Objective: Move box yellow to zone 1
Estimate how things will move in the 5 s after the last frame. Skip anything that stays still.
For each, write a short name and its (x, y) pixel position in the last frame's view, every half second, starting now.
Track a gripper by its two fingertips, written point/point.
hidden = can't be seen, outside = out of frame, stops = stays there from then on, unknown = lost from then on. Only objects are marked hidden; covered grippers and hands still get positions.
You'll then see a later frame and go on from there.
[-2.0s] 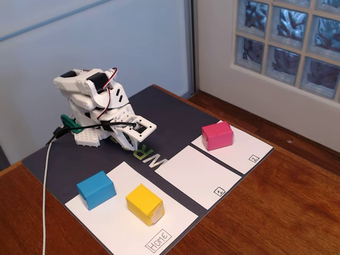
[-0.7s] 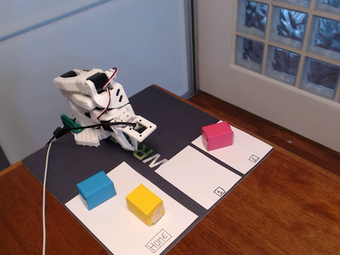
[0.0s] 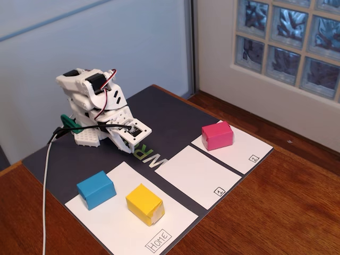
gripper: (128, 152)/(128, 152) (134, 147)/(134, 147) (146, 137)/(146, 137) (143, 156)/(143, 156) (148, 184)/(148, 184) (151, 178)/(133, 196) (147, 164)/(133, 179) (153, 180)/(133, 199) (155, 185)/(133, 206) (155, 194)/(132, 216) (153, 200)/(140, 213)

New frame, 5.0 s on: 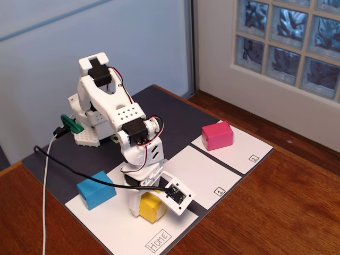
yellow box: (148, 203) (141, 189) (148, 153) (167, 135) (185, 140) (198, 152) (193, 163) stops
gripper: (153, 200)/(140, 213) (147, 187)/(134, 199) (143, 153)/(129, 164) (176, 133)/(164, 143) (196, 142)/(185, 152) (202, 152)/(191, 163) (196, 163)/(185, 173) (197, 163)/(187, 173) (197, 163)/(182, 178) (206, 148)/(190, 164) (191, 120)/(175, 135)

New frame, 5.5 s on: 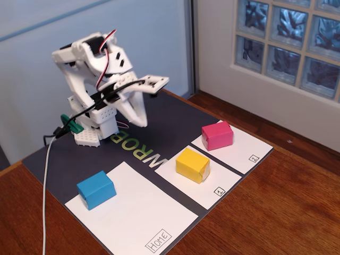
gripper: (146, 126)/(146, 126) (134, 138)/(134, 138) (129, 151)/(129, 151) stops

